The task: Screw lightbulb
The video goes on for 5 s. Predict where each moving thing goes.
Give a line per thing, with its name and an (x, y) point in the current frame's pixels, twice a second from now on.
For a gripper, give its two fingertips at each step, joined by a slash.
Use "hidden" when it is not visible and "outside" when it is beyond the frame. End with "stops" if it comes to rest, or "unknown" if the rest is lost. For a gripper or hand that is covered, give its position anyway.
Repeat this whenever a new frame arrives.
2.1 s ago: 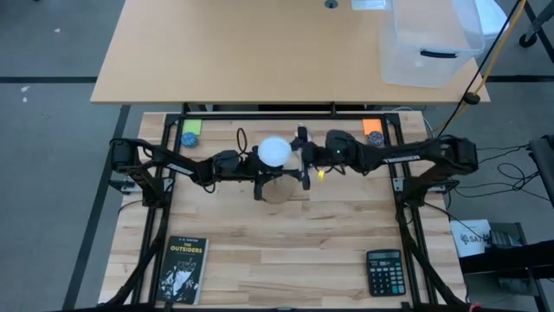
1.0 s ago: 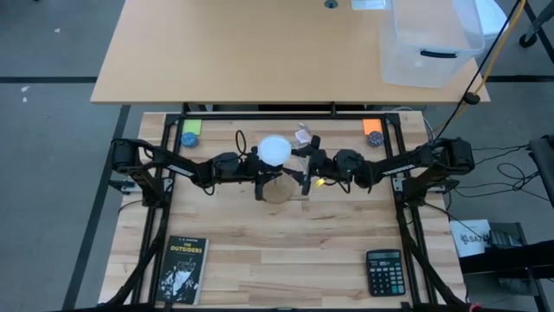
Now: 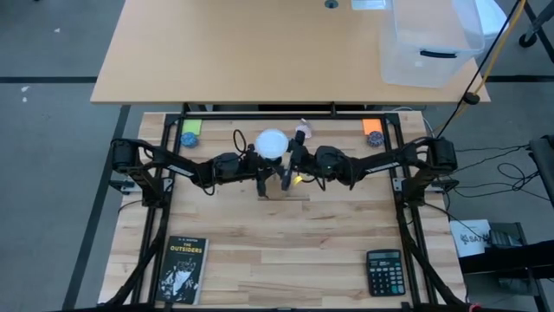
white lightbulb: (271, 144) (271, 147) (273, 153) (274, 157) (273, 155) (274, 155) (274, 153) (272, 154) stops
robot's left gripper: (278, 165)/(279, 168) (279, 167)/(280, 170) (280, 178)/(280, 182) (280, 179)/(280, 183) (280, 179)/(280, 182) (280, 176)/(280, 180) (280, 173)/(280, 177) (280, 173)/(280, 177) (280, 174)/(280, 177) (280, 175)/(280, 179) (280, 180)/(280, 183)
robot's right gripper: (264, 160)/(269, 145) (264, 158)/(266, 149) (268, 168)/(267, 158) (274, 176)/(269, 159) (292, 170)/(290, 151) (294, 171)/(300, 154) (278, 175)/(284, 159) (265, 165)/(274, 150) (264, 162)/(270, 152) (264, 162)/(268, 152) (266, 166)/(266, 155)

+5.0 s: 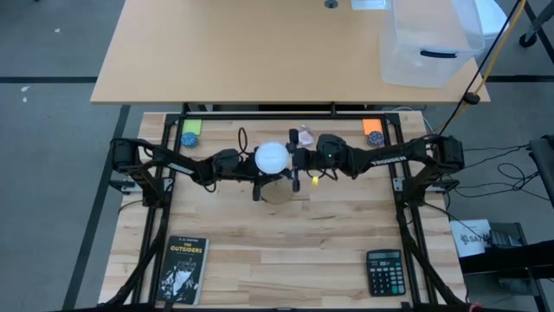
robot's right gripper: (266, 166)/(266, 155) (269, 169)/(267, 153) (283, 169)/(280, 148) (300, 183)/(297, 164) (307, 175)/(309, 159) (289, 172)/(291, 155) (277, 168)/(282, 150) (275, 164)/(280, 146) (270, 161)/(276, 143) (261, 163)/(266, 145) (262, 160)/(267, 143)

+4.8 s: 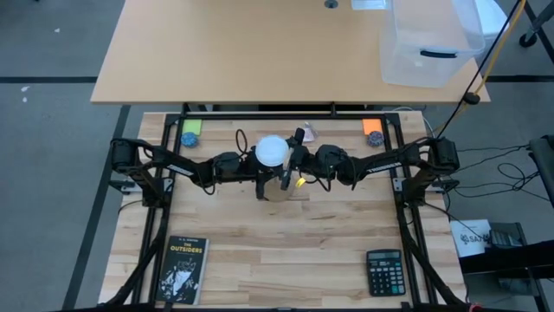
white lightbulb: (272, 151) (272, 152) (272, 159) (274, 167) (274, 170) (273, 168) (272, 155) (271, 145) (270, 143) (267, 143) (266, 146)
lamp socket with round wooden base: (276, 183) (276, 183) (275, 186) (274, 194) (274, 197) (274, 197) (275, 188) (275, 180) stops
lamp cord with white tag: (303, 148) (303, 149) (302, 151) (303, 158) (303, 161) (304, 161) (305, 155) (306, 149) stops
robot's left gripper: (279, 170)/(280, 173) (279, 171)/(280, 174) (280, 179)/(280, 183) (279, 190)/(278, 194) (279, 189)/(278, 193) (279, 188)/(278, 192) (279, 174)/(280, 178) (277, 164)/(278, 168) (276, 164)/(278, 167) (276, 163)/(277, 166) (278, 169)/(279, 173)
robot's right gripper: (261, 160)/(267, 142) (262, 159)/(266, 146) (263, 169)/(263, 156) (271, 181)/(266, 168) (274, 185)/(266, 167) (294, 174)/(289, 153) (283, 179)/(284, 159) (267, 166)/(275, 148) (263, 153)/(273, 136) (259, 152)/(267, 133) (259, 155)/(262, 141)

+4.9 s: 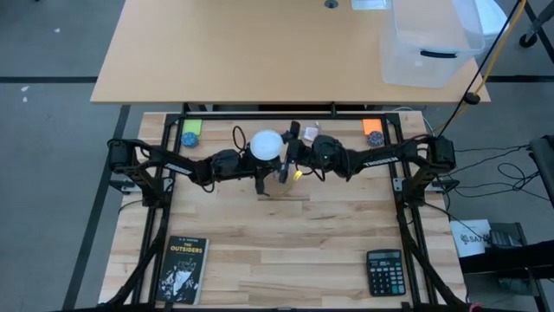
white lightbulb: (266, 145) (268, 153) (276, 162) (277, 165) (279, 167) (277, 167) (275, 167) (273, 167) (273, 167) (273, 165) (274, 161)
lamp socket with round wooden base: (274, 178) (274, 184) (274, 193) stops
lamp cord with white tag: (306, 146) (306, 150) (306, 157) stops
robot's left gripper: (277, 167)/(278, 171) (279, 179)/(279, 182) (278, 188)/(278, 191) (278, 189)/(277, 193) (279, 187)/(278, 191) (279, 188)/(278, 191) (278, 187)/(278, 190) (279, 186)/(278, 190) (278, 186)/(278, 190) (279, 185)/(278, 189) (279, 180)/(279, 184)
robot's right gripper: (259, 154)/(263, 138) (261, 161)/(261, 149) (269, 175)/(264, 163) (269, 179)/(263, 165) (280, 179)/(272, 160) (281, 183)/(272, 162) (273, 183)/(267, 162) (276, 182)/(270, 158) (281, 174)/(277, 149) (286, 178)/(284, 153) (285, 180)/(291, 158)

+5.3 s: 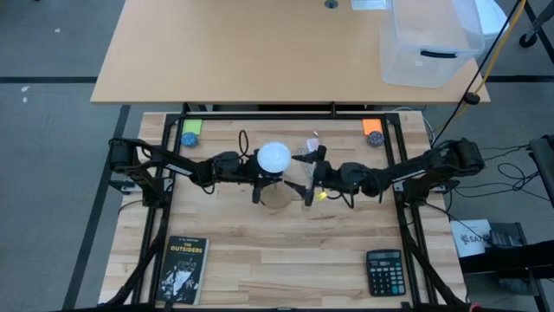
robot's left gripper: (279, 177)/(279, 181) (278, 172)/(279, 175) (278, 172)/(279, 176) (279, 175)/(279, 178) (279, 181)/(279, 185) (279, 187)/(278, 190) (277, 192)/(276, 196) (277, 192)/(276, 196) (278, 189)/(277, 193) (279, 182)/(279, 186) (279, 178)/(279, 181)
robot's right gripper: (284, 179)/(291, 157) (266, 171)/(277, 149) (262, 163)/(270, 145) (262, 162)/(267, 150) (261, 168)/(262, 156) (265, 168)/(263, 158) (263, 179)/(259, 167) (278, 186)/(269, 167) (288, 182)/(285, 162) (289, 185)/(290, 165) (292, 176)/(298, 159)

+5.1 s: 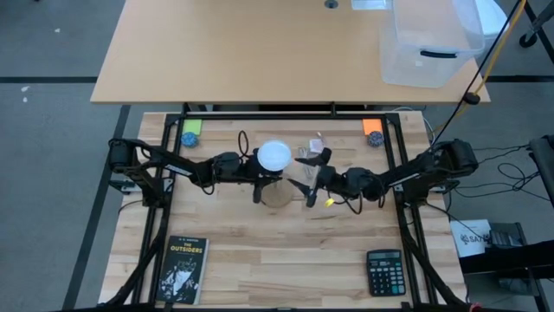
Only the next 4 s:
robot's right gripper: (288, 177)/(295, 159) (275, 171)/(281, 152) (266, 162)/(274, 144) (268, 159)/(271, 143) (270, 160)/(270, 149) (268, 166)/(265, 154) (273, 171)/(268, 151) (287, 173)/(285, 155) (284, 171)/(292, 153)

